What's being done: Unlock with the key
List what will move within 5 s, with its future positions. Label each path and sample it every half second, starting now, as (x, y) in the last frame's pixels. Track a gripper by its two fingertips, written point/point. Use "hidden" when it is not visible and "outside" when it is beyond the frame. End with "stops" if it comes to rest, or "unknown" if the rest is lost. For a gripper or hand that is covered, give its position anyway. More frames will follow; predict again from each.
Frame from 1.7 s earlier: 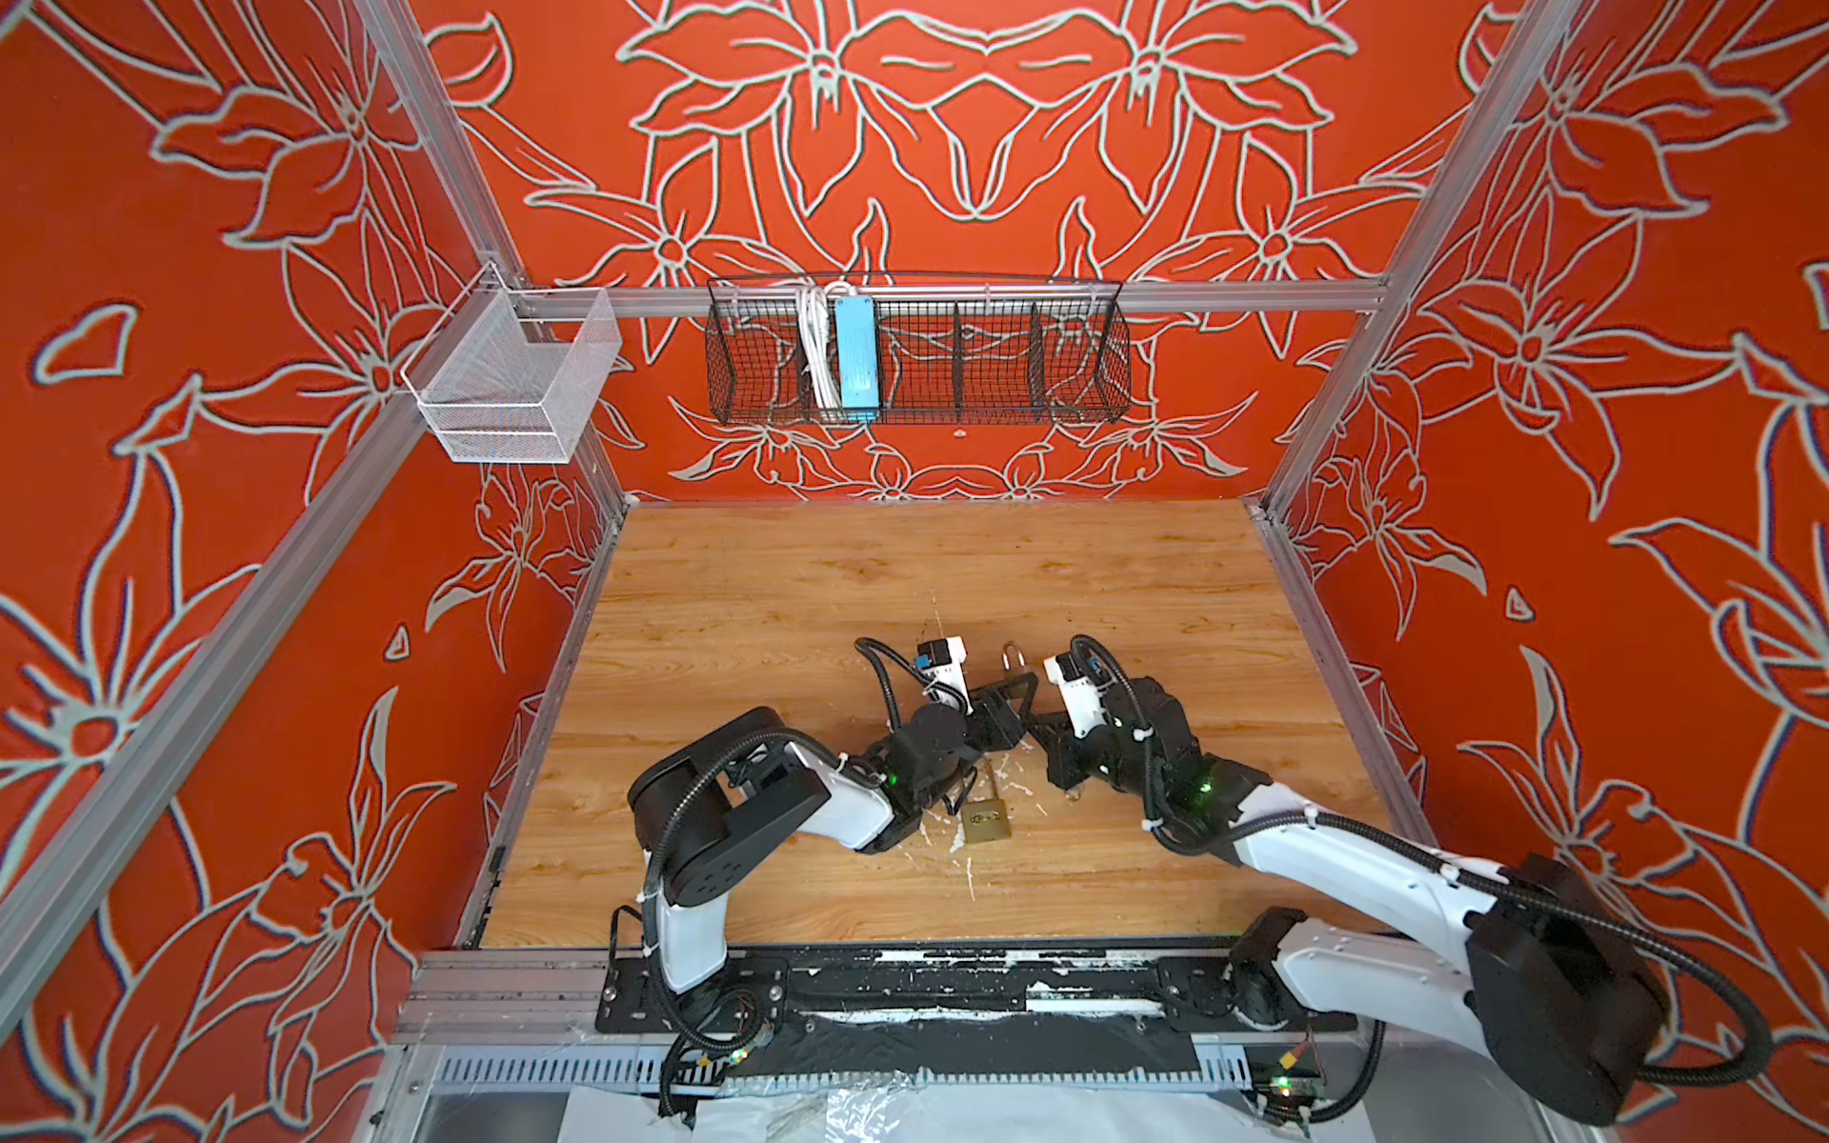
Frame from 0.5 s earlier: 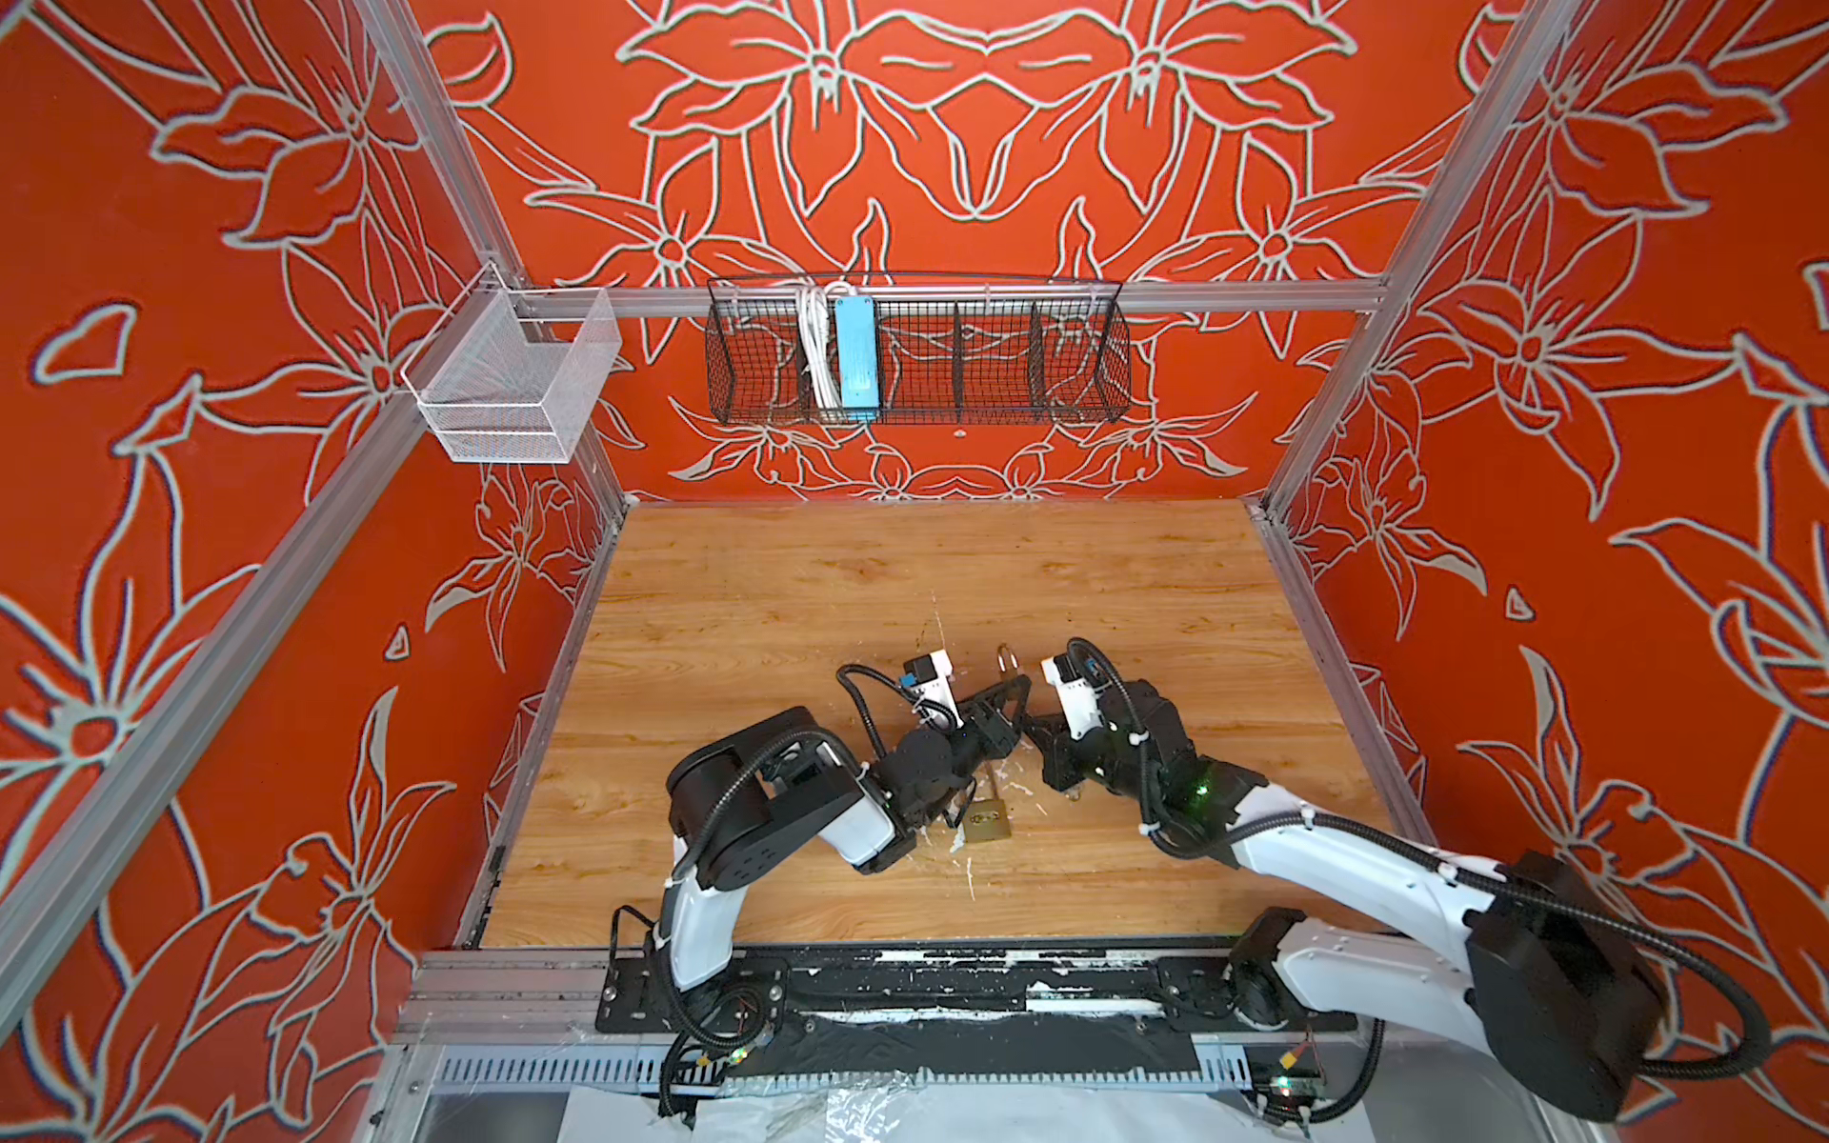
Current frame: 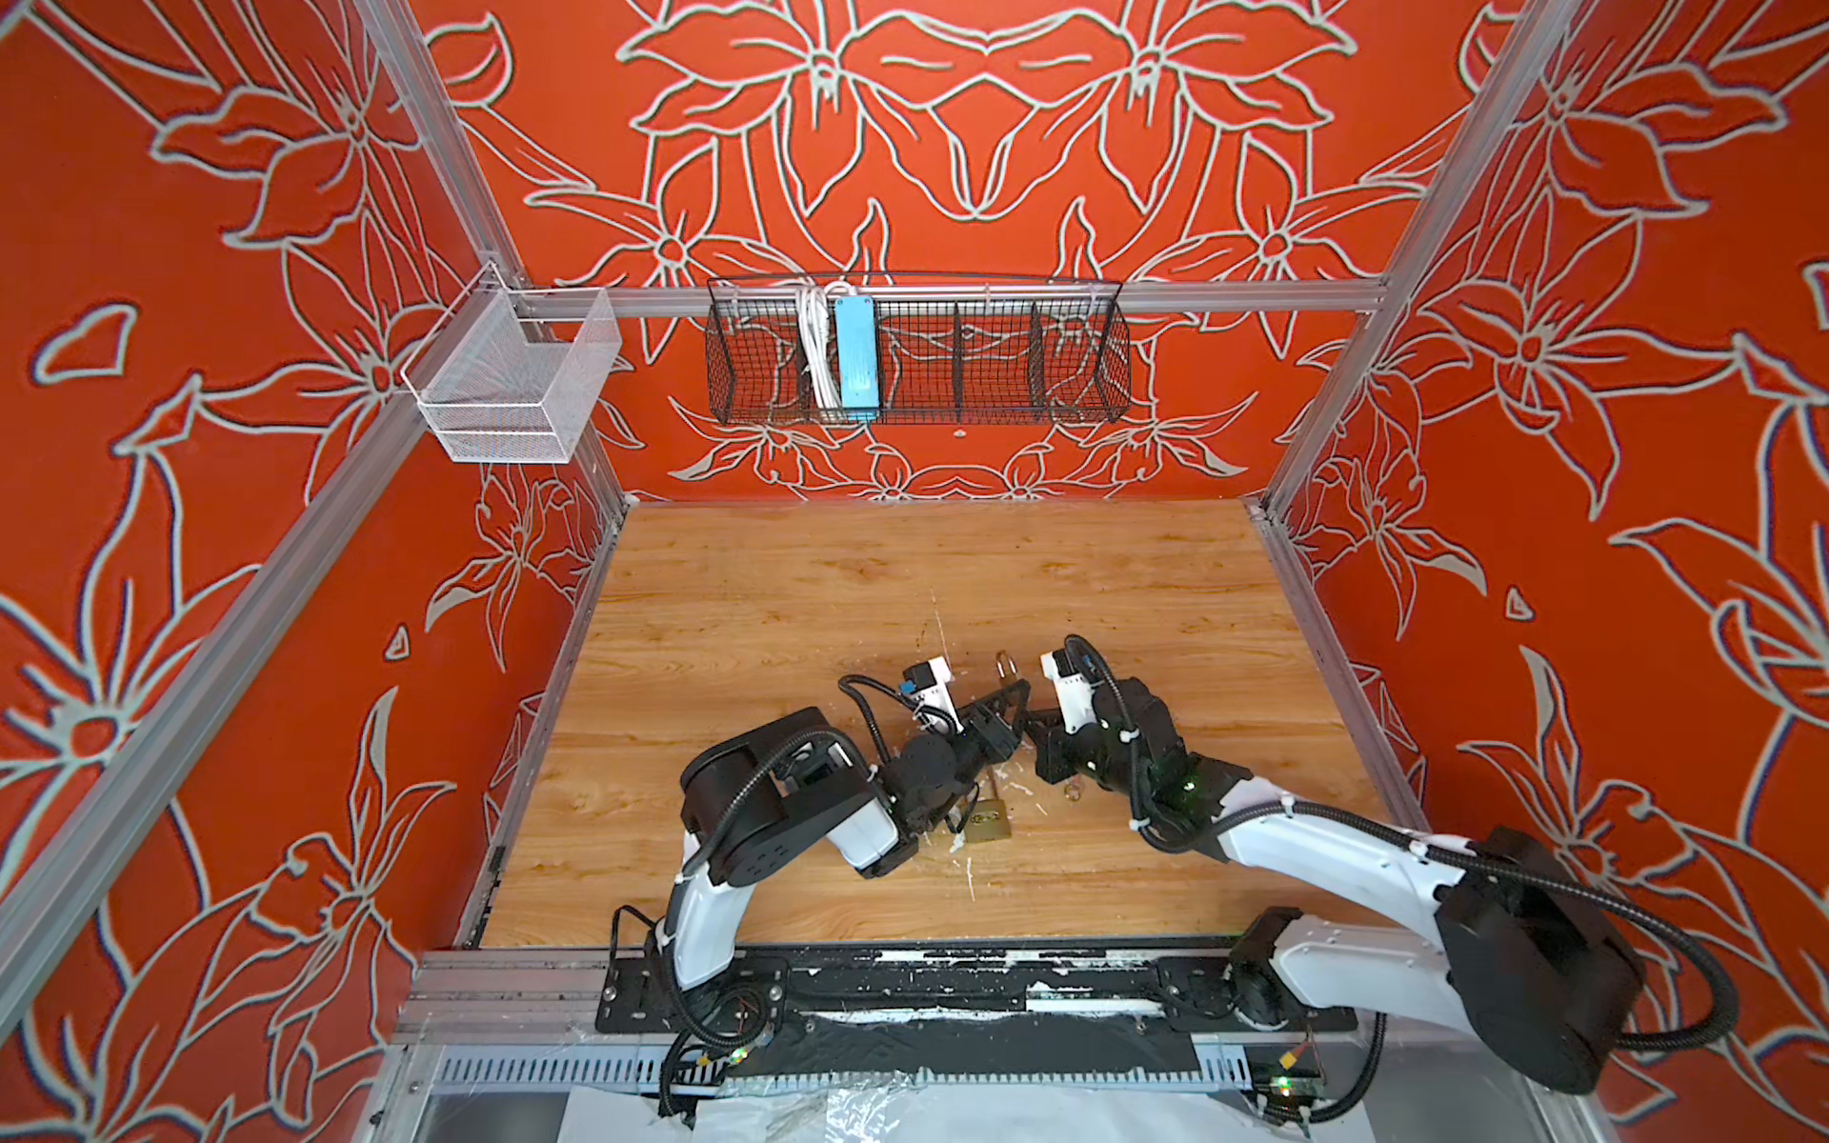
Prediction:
small brass padlock: (1012, 683) (1017, 689) (984, 708) (996, 712) (996, 714) (990, 713) (987, 712) (986, 712) (1003, 697) (1006, 710) (1009, 720)
robot's left gripper: (1012, 697)/(1029, 691) (1019, 701)/(1036, 695) (980, 722)/(996, 712) (992, 710)/(1015, 712) (987, 720)/(1014, 730) (975, 713)/(1003, 721) (972, 708)/(1000, 716) (972, 710)/(1000, 719) (957, 695)/(1015, 717) (951, 659)/(1002, 711) (978, 696)/(984, 732)
robot's right gripper: (1018, 717)/(1020, 716) (1019, 715)/(1035, 708) (1001, 692)/(1036, 674) (1027, 657)/(1062, 645) (1001, 670)/(1025, 662) (979, 685)/(997, 678) (976, 687)/(987, 683) (979, 686)/(982, 685) (999, 677)/(1003, 676) (1024, 683)/(1028, 680) (1003, 700)/(1005, 696)

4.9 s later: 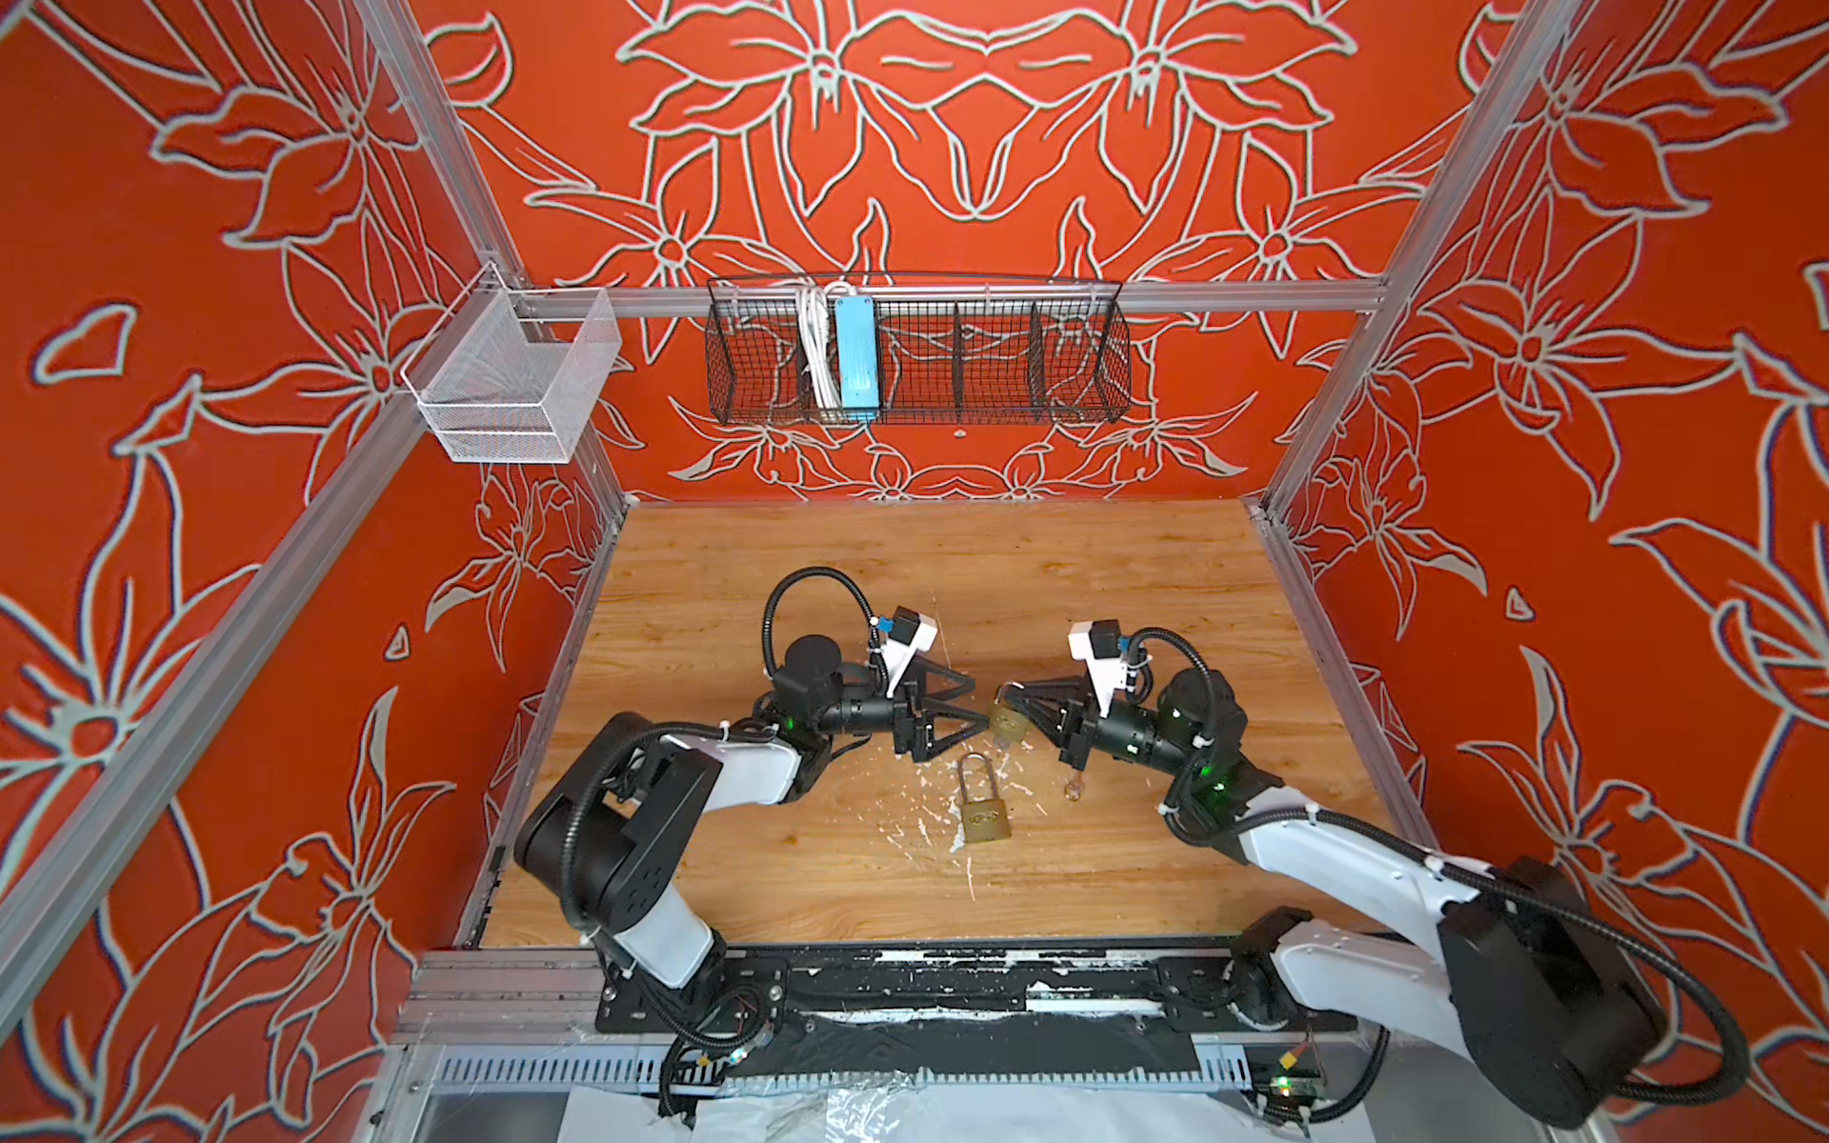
robot's left gripper: (974, 688)/(985, 724) (1008, 721)/(1008, 751) (1008, 730)/(1008, 742) (1004, 721)/(1006, 728) (979, 698)/(985, 702) (994, 717)/(999, 723) (995, 717)/(1001, 723) (986, 715)/(993, 721) (987, 710)/(1003, 728) (979, 699)/(995, 725) (970, 706)/(985, 731)
robot's right gripper: (1008, 693)/(1010, 690) (1002, 703)/(1003, 699) (1005, 701)/(1006, 697) (1008, 691)/(1030, 667) (1009, 687)/(1046, 667) (1005, 684)/(1031, 665) (992, 688)/(1005, 678) (993, 688)/(998, 684) (1002, 683)/(1007, 679) (1008, 696)/(1012, 693) (1003, 700)/(1006, 696)

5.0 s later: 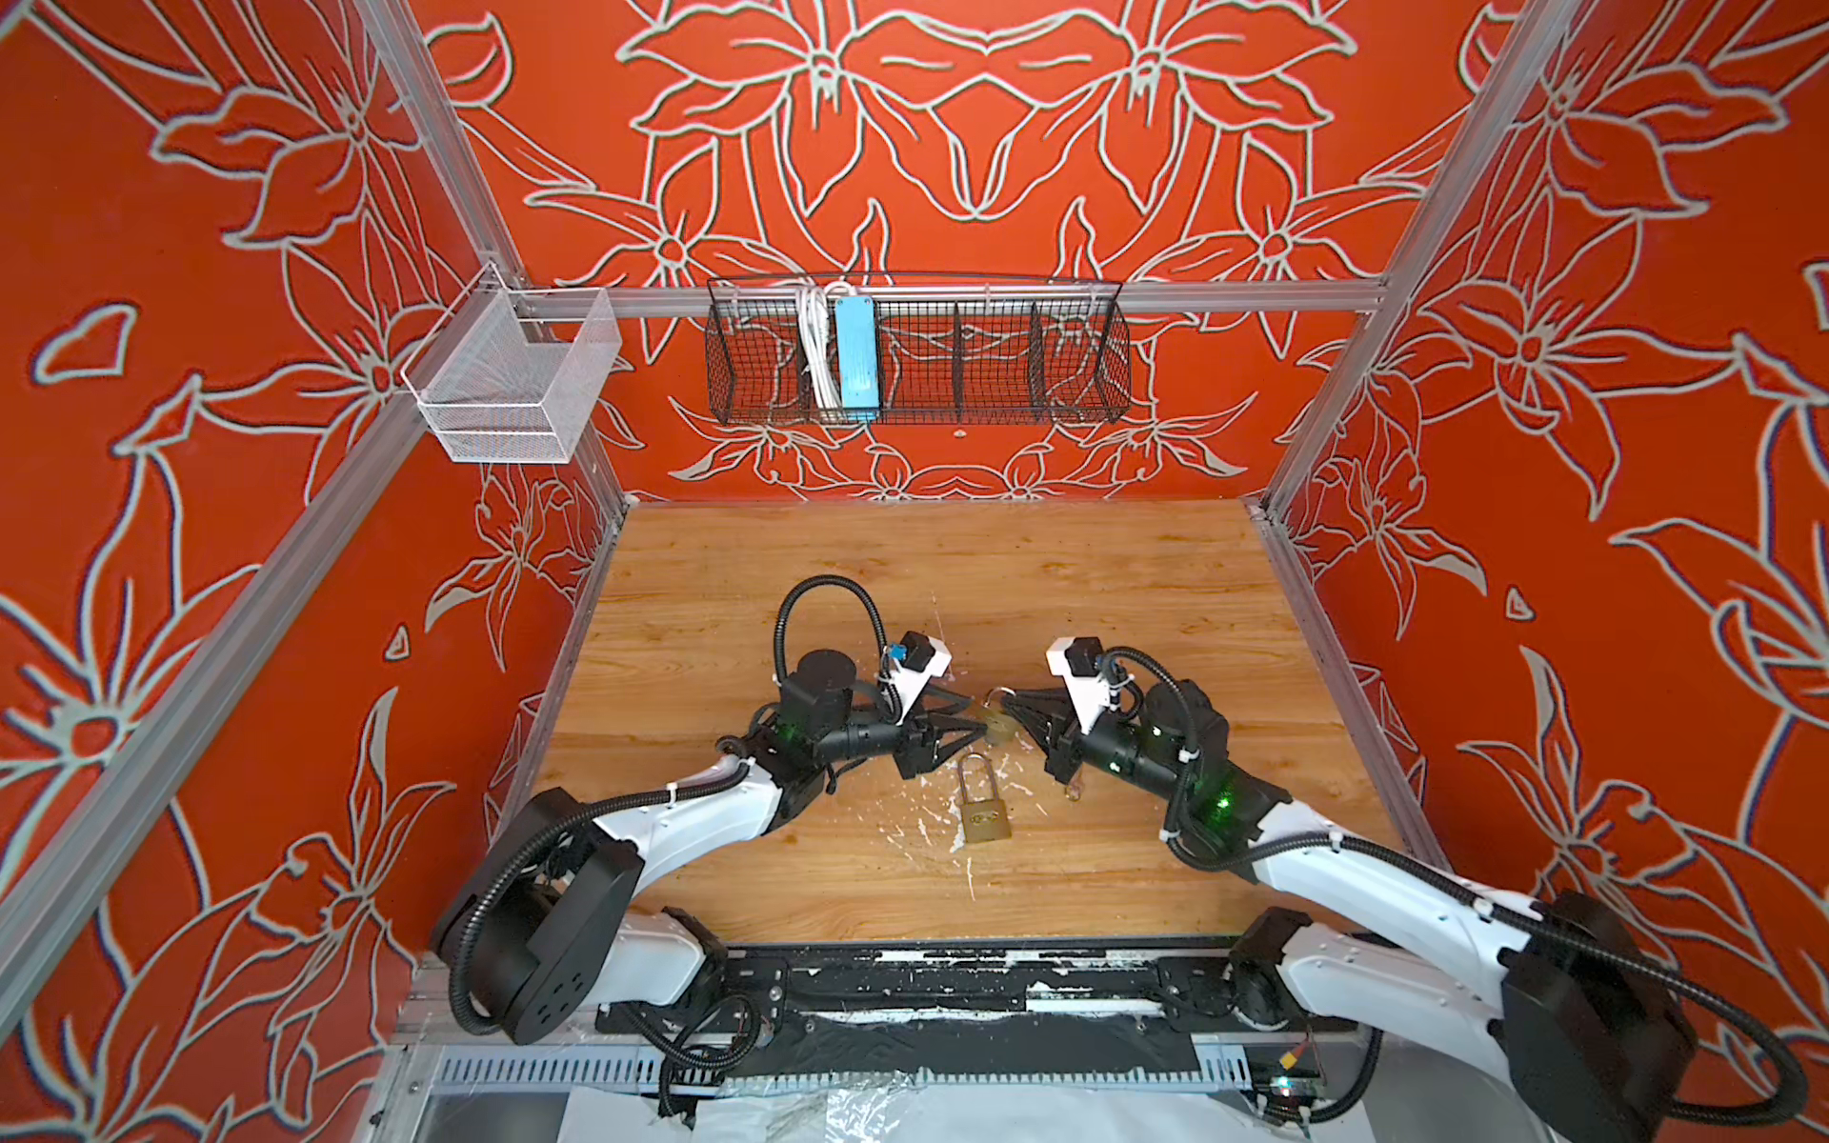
small brass padlock: (1000, 717) (997, 720) (997, 722) (976, 706) (944, 680) (912, 654) (901, 651) (891, 648) (887, 646) (908, 655) (920, 662)
robot's left gripper: (970, 706)/(985, 731) (987, 718)/(995, 737) (1000, 726)/(1003, 735) (959, 696)/(967, 701) (884, 664)/(894, 664) (915, 662)/(923, 660) (912, 672)/(921, 669) (880, 658)/(891, 655) (887, 648)/(897, 645) (910, 663)/(920, 661) (925, 667)/(934, 664)
robot's right gripper: (1003, 700)/(1006, 696) (1002, 703)/(1005, 699) (1001, 702)/(1004, 698) (1026, 678)/(1078, 658) (983, 705)/(1039, 667) (976, 707)/(1031, 664) (974, 707)/(1031, 663) (970, 708)/(1025, 661) (963, 713)/(1018, 664) (970, 700)/(1026, 655) (964, 708)/(998, 674)

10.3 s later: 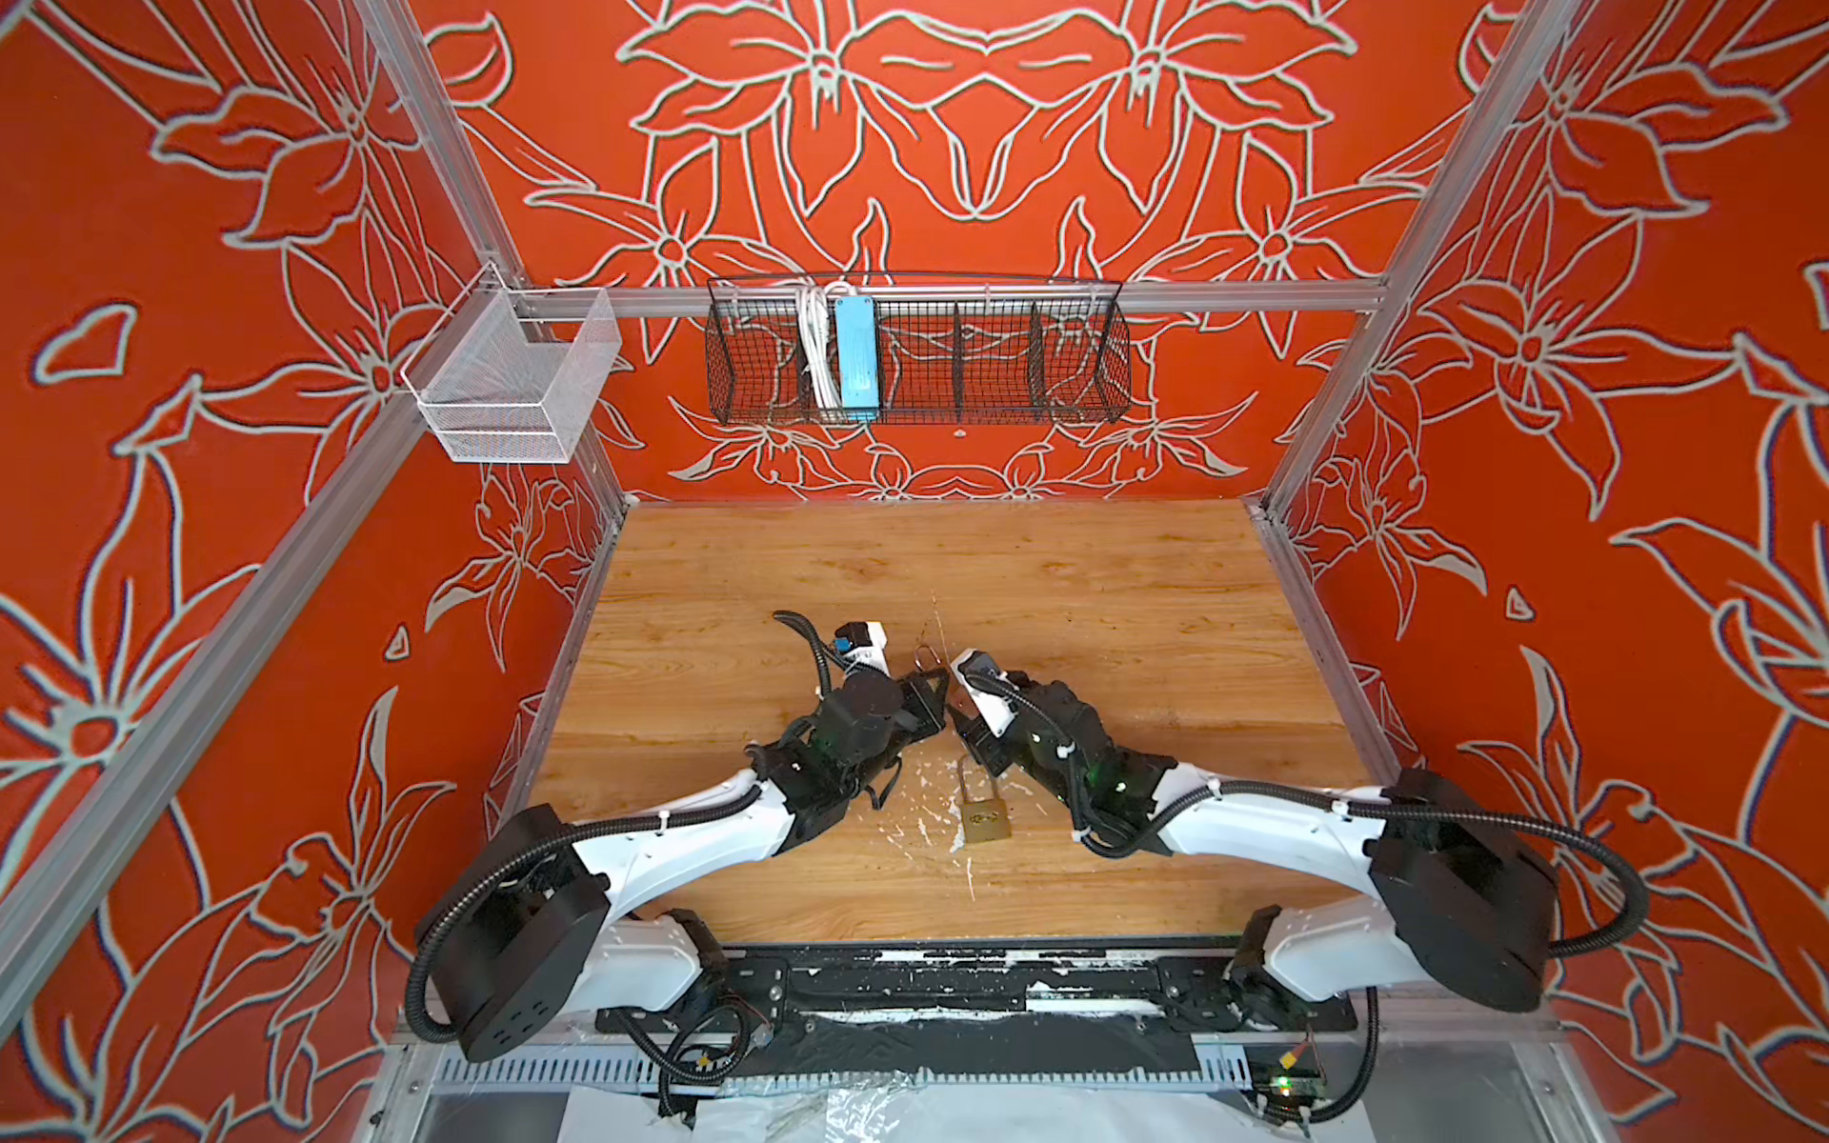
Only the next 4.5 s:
small brass padlock: (929, 674) (929, 674) (926, 672) (926, 673) (931, 676) (940, 672) (966, 700) (975, 712) stops
robot's left gripper: (936, 678)/(945, 674) (936, 676)/(945, 672) (934, 671)/(942, 667) (933, 673)/(941, 668) (949, 675)/(956, 674) (946, 677)/(955, 679) (969, 706)/(976, 714) (978, 725)/(984, 734) (981, 725)/(987, 734) (992, 715)/(998, 724)
robot's right gripper: (950, 704)/(985, 674) (952, 702)/(974, 682) (952, 698)/(963, 687) (951, 699)/(962, 689) (965, 699)/(970, 694) (981, 690)/(1026, 663) (985, 688)/(1025, 654) (975, 703)/(993, 681) (982, 696)/(985, 692) (999, 685)/(1002, 682)

